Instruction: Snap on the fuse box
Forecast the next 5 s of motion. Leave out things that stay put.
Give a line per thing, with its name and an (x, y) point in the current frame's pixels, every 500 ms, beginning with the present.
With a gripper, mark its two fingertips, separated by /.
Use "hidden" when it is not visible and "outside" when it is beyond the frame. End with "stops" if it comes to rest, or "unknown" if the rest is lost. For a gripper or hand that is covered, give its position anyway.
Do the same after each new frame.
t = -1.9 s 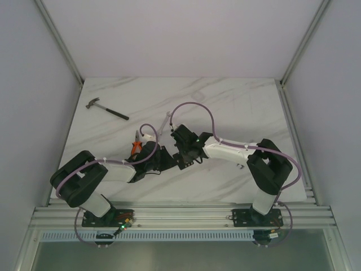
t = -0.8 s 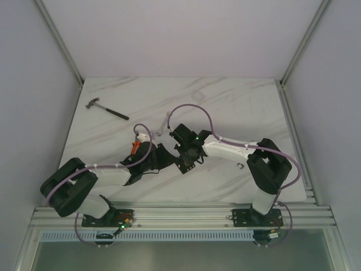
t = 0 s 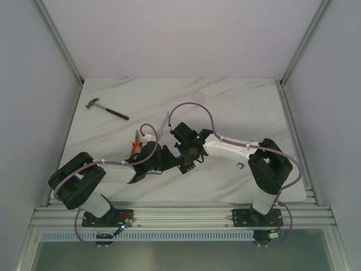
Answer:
robot's left gripper: (177, 163)/(180, 162) (177, 164)/(180, 163) (178, 163)/(180, 163) (177, 163)/(179, 162) (172, 159)/(179, 156) (165, 160)/(177, 156) stops
robot's right gripper: (187, 161)/(189, 160) (187, 161)/(187, 161) (188, 163)/(188, 163) (187, 163)/(189, 162) (213, 149)/(221, 148) (219, 150)/(229, 149) (215, 153)/(225, 152) (213, 151)/(223, 149) (213, 148)/(224, 146) (214, 153)/(223, 152) (216, 156)/(223, 154)

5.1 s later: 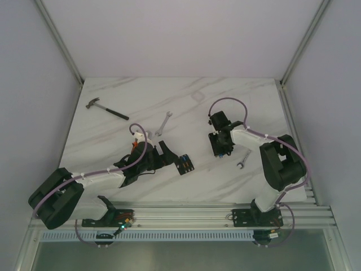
small blue fuse: (221, 156) (218, 156) (213, 155) hidden hidden hidden hidden (187, 146) (191, 156) stops
robot's left gripper: (163, 161)/(177, 156) (164, 161)/(177, 156) (171, 157)/(184, 154) (183, 148)/(193, 149) (190, 146)/(195, 147) (193, 146)/(194, 146) (191, 146)/(191, 146) (187, 149)/(187, 149) (191, 158)/(191, 158) (191, 160)/(191, 160) (184, 153)/(188, 157)
robot's right gripper: (216, 156)/(222, 154) (217, 155)/(220, 154) (206, 146)/(209, 145) (197, 145)/(201, 145) (194, 143)/(198, 144) (193, 143)/(196, 144) (192, 144)/(198, 144) (195, 146)/(198, 141) (190, 156)/(191, 151) (190, 158)/(191, 157) (191, 154)/(191, 153)

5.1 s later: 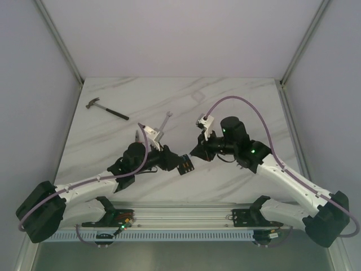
robot's left gripper: (178, 155)/(184, 159) (170, 164)/(179, 163) (174, 167)/(179, 165) (175, 167)/(179, 166) stops
robot's right gripper: (191, 153)/(191, 152) (192, 159)/(192, 159) (191, 161)/(192, 160) (190, 161)/(190, 161) (189, 160)/(189, 160) (189, 161)/(190, 161) (190, 163)/(191, 162) (189, 164)/(193, 162) (189, 160)/(191, 159) (190, 164)/(192, 163) (191, 164)/(191, 164)

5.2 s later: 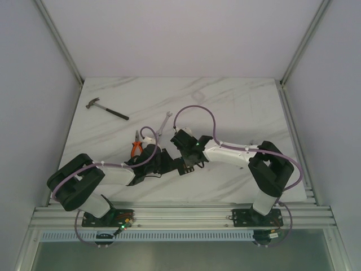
robot's left gripper: (177, 167)/(179, 166) (177, 166)/(179, 165) (177, 166)/(179, 165) (177, 166)/(179, 165) (177, 166)/(179, 165) (177, 166)/(179, 165) (173, 152)/(179, 149) (160, 146)/(172, 142) (158, 149)/(171, 144) (158, 152)/(170, 147) (154, 155)/(167, 150)
robot's right gripper: (191, 164)/(191, 164) (188, 161)/(189, 161) (188, 159)/(190, 158) (189, 161)/(189, 161) (189, 162)/(189, 162) (187, 160)/(187, 160) (188, 125)/(199, 121) (194, 101)/(210, 96) (191, 98)/(204, 92) (194, 106)/(201, 102) (188, 128)/(197, 124)

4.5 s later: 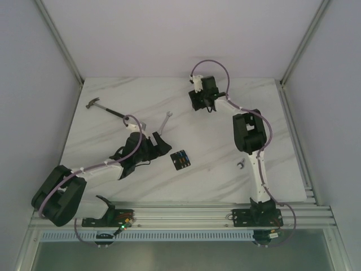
robot's left gripper: (157, 152)/(170, 147) (154, 155)/(167, 150) (151, 157)/(164, 151) (151, 158)/(164, 151) (151, 158)/(164, 151) (154, 157)/(167, 151) (154, 157)/(167, 151) (154, 157)/(167, 151) (154, 157)/(167, 151) (164, 152)/(174, 149) (177, 153)/(181, 152)
robot's right gripper: (194, 106)/(201, 102) (188, 129)/(197, 125) (179, 156)/(189, 151) (178, 159)/(188, 155) (178, 162)/(189, 157) (177, 161)/(191, 154) (175, 161)/(189, 154) (179, 160)/(188, 154) (179, 161)/(188, 155) (181, 154)/(191, 149) (186, 158)/(189, 157)

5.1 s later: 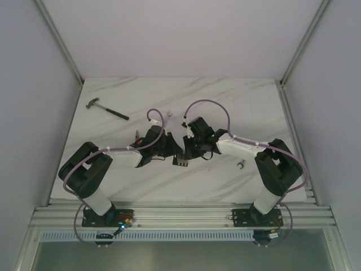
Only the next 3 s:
robot's left gripper: (179, 152)/(182, 151) (179, 153)/(181, 152) (173, 155)/(180, 154) (107, 139)/(124, 129) (90, 151)/(107, 142) (95, 137)/(114, 132) (102, 131)/(120, 129)
robot's right gripper: (186, 158)/(188, 157) (187, 159)/(188, 158) (197, 149)/(208, 145) (245, 133)/(264, 138) (246, 134)/(265, 137) (246, 130)/(265, 132) (246, 130)/(264, 132)

